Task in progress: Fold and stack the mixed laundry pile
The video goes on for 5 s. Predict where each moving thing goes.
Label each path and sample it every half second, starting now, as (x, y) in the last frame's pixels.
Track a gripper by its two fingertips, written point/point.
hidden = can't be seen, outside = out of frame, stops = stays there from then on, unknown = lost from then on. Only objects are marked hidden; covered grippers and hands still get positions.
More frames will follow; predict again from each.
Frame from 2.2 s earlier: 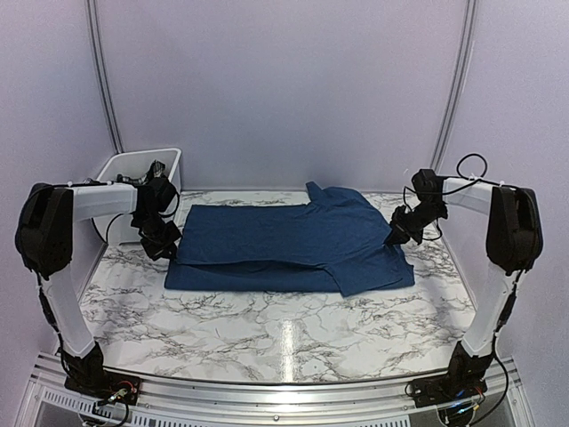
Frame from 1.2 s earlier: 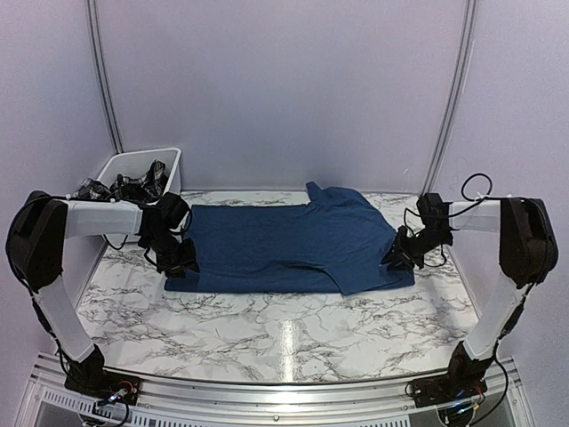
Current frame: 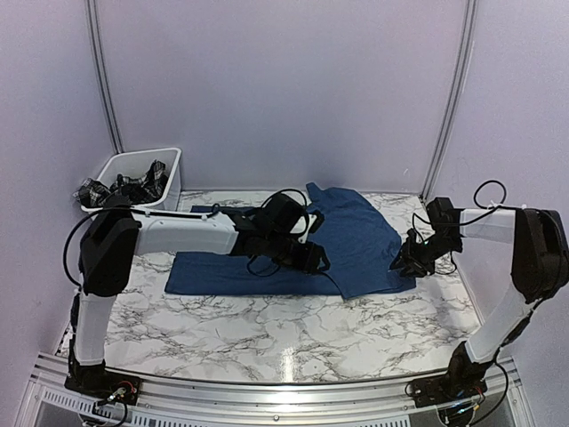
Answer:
robot's left gripper: (311, 263)/(327, 267) (321, 287)/(337, 291) (333, 294)/(348, 298) (342, 298)/(354, 301) (350, 292)/(350, 292) (341, 283)/(350, 283) (339, 287)/(352, 287) (341, 291)/(353, 291) (341, 291)/(350, 293) (344, 294)/(355, 297) (348, 294)/(348, 294)
robot's right gripper: (391, 267)/(400, 273) (395, 276)/(403, 280) (396, 278)/(398, 279) (395, 278)/(395, 278) (393, 271)/(393, 271) (395, 267)/(398, 269) (397, 275)/(399, 276) stops

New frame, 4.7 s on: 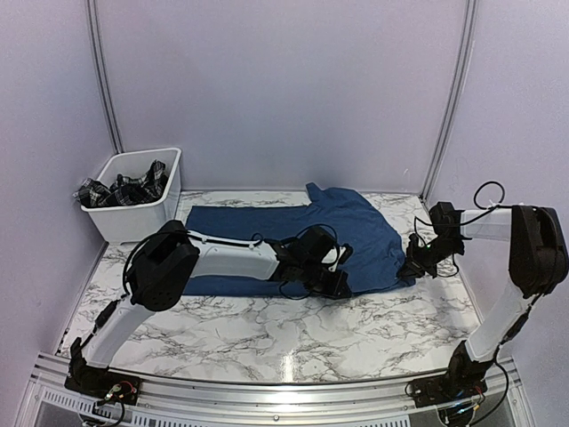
dark blue T-shirt: (296, 247) (296, 247) (296, 247) (296, 247) (296, 247) (296, 247) (296, 247) (296, 247) (297, 252) (298, 274) (299, 288)
robot's left gripper: (349, 297)/(349, 297) (348, 280)/(348, 280) (346, 274)/(346, 274) (346, 274)/(346, 274) (346, 274)/(346, 274) (340, 267)/(340, 267) (322, 249)/(328, 246) (282, 239)/(302, 237) (243, 277)/(262, 280) (243, 322)/(263, 329) (205, 226)/(235, 228)
robot's right gripper: (398, 274)/(398, 274) (396, 264)/(398, 266) (394, 273)/(399, 277) (393, 281)/(397, 284) (393, 281)/(395, 282) (394, 255)/(394, 255) (383, 239)/(388, 245) (370, 229)/(378, 236) (368, 268)/(376, 272) (382, 307)/(392, 313) (372, 202)/(383, 208)

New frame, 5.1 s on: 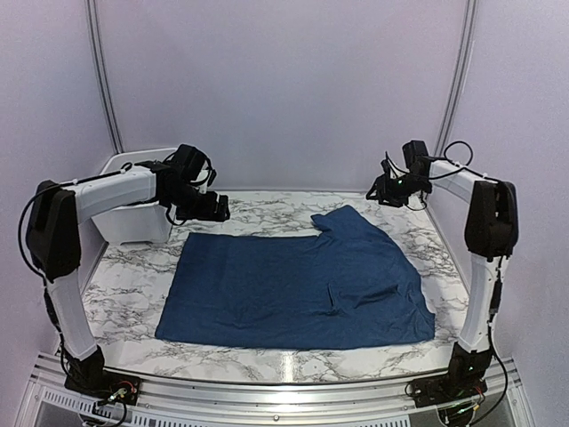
robot's left gripper: (200, 216)/(229, 218) (198, 223)/(223, 228) (192, 226)/(216, 230) (191, 226)/(213, 230) (188, 225)/(210, 229) (188, 230)/(206, 235) (192, 230)/(205, 232) (200, 231)/(201, 231) (197, 230)/(197, 230) (191, 229)/(191, 229) (185, 229)/(185, 229)
robot's right gripper: (367, 198)/(378, 202) (360, 223)/(371, 225) (361, 226)/(373, 226) (364, 224)/(378, 225) (366, 226)/(375, 226) (370, 222)/(370, 222) (373, 221)/(373, 221) (367, 221)/(367, 221) (369, 213)/(369, 213) (372, 214)/(372, 214) (382, 214)/(382, 214)

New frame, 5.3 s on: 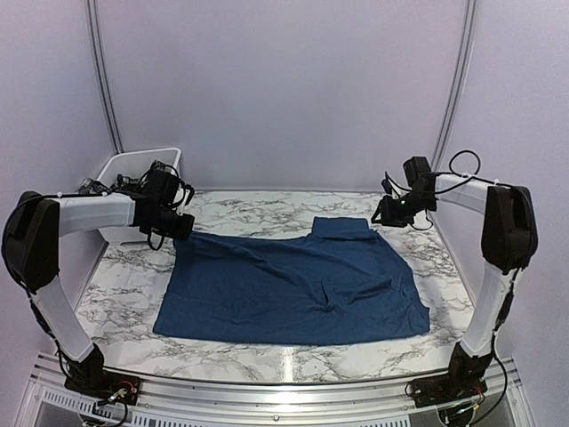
dark blue T-shirt: (294, 288) (294, 288) (294, 288) (297, 281) (295, 283) (294, 291) (294, 295) (293, 299) stops
robot's left gripper: (188, 231)/(188, 231) (192, 230)/(192, 230) (196, 228)/(196, 228) (195, 228)/(195, 228) (186, 230)/(186, 230) (183, 251)/(183, 251) (180, 267)/(180, 267) (152, 243)/(180, 253) (156, 251)/(181, 250) (157, 256)/(178, 253) (157, 260)/(176, 256)
robot's right gripper: (372, 221)/(381, 223) (359, 217)/(371, 219) (361, 227)/(361, 227) (362, 187)/(362, 187) (374, 196)/(374, 196) (385, 221)/(385, 221) (383, 262)/(383, 262) (387, 288)/(387, 288) (386, 303)/(398, 306) (391, 260)/(402, 263) (389, 258)/(401, 260)

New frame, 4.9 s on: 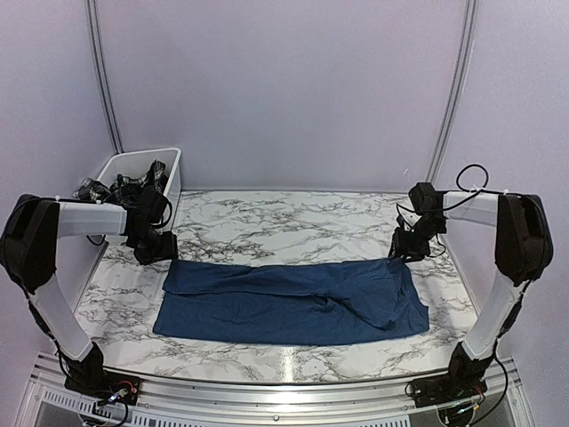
robot's left gripper: (157, 259)/(176, 255) (163, 264)/(178, 260) (176, 263)/(176, 263) (174, 261)/(174, 261) (160, 251)/(176, 246) (181, 246)/(205, 246) (180, 246)/(204, 246) (178, 245)/(202, 247) (177, 244)/(202, 246) (177, 243)/(202, 246) (185, 247)/(210, 254)
robot's right gripper: (390, 258)/(402, 260) (393, 262)/(396, 263) (399, 260)/(399, 260) (415, 240)/(415, 240) (392, 225)/(402, 228) (360, 281)/(373, 283) (351, 291)/(362, 294) (331, 307)/(339, 310) (344, 279)/(355, 282) (351, 321)/(360, 322) (348, 309)/(359, 312)

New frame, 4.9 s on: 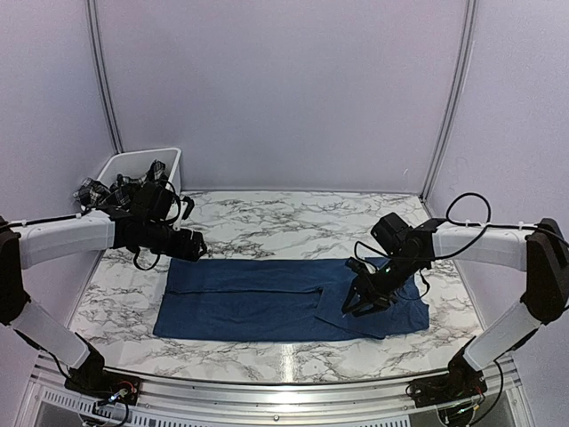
dark blue T-shirt: (292, 300) (292, 300) (292, 300) (292, 300) (292, 300) (292, 300) (287, 290) (282, 277) (278, 266) (280, 288) (289, 299)
robot's left gripper: (181, 246)/(206, 251) (186, 249)/(211, 256) (186, 249)/(211, 256) (187, 249)/(213, 256) (189, 247)/(215, 255) (185, 240)/(216, 245) (184, 230)/(215, 233) (185, 244)/(215, 253) (208, 275)/(215, 280) (233, 324)/(238, 329) (223, 294)/(233, 299)
robot's right gripper: (344, 311)/(354, 314) (373, 332)/(387, 337) (371, 332)/(384, 340) (375, 330)/(375, 330) (366, 287)/(366, 287) (366, 270)/(381, 277) (373, 285)/(387, 293) (341, 208)/(352, 213) (352, 195)/(365, 202) (343, 225)/(356, 230) (321, 248)/(329, 248)

